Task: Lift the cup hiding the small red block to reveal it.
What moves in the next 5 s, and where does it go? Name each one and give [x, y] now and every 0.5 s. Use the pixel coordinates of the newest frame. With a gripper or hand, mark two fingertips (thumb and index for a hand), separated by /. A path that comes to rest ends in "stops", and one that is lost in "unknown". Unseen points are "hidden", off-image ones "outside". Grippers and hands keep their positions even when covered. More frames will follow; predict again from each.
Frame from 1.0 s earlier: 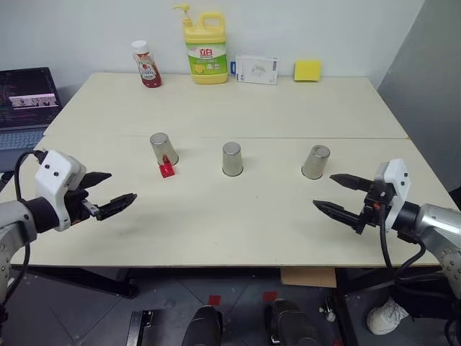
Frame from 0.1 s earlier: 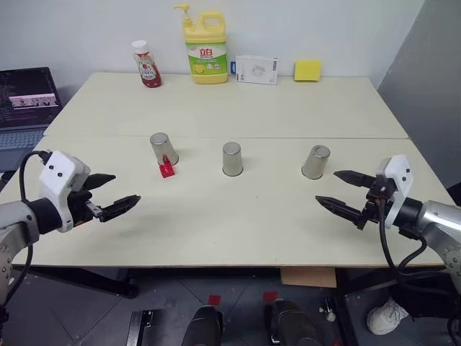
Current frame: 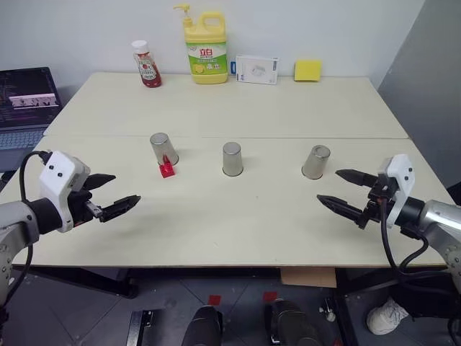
small red block: [166, 170] hidden hidden hidden hidden hidden hidden hidden hidden hidden [219, 165]
steel cup: [164, 149] [163, 155] [162, 160] [164, 155] [225, 158] [226, 159] [225, 159] [224, 159] [228, 156] [241, 157] [255, 158]
steel cup: [232, 159] [232, 159] [232, 159] [231, 159] [158, 159] [155, 158] [153, 158] [152, 158] [150, 158] stops
left gripper: [116, 177]/[140, 197] [119, 175]/[143, 196] [122, 174]/[146, 195] [125, 174]/[148, 195] [125, 174]/[148, 195] [147, 171]/[166, 194] [143, 172]/[162, 196] [138, 174]/[158, 197] [137, 174]/[157, 198] [144, 172]/[163, 196] [151, 170]/[170, 193]
right gripper: [336, 172]/[317, 195] [338, 173]/[318, 195] [340, 173]/[320, 195] [339, 174]/[320, 197] [337, 174]/[317, 197] [301, 164]/[282, 185] [274, 159]/[257, 176] [248, 155]/[231, 166] [236, 147]/[218, 156] [251, 135]/[230, 145] [267, 123]/[242, 135]
hand on the left: outside outside outside [172, 165]/[154, 147] [233, 169]/[216, 156] outside outside outside outside outside outside
hand on the right: outside outside outside [236, 147]/[218, 167] [160, 156]/[142, 165] [378, 105]/[371, 111] outside outside outside outside outside

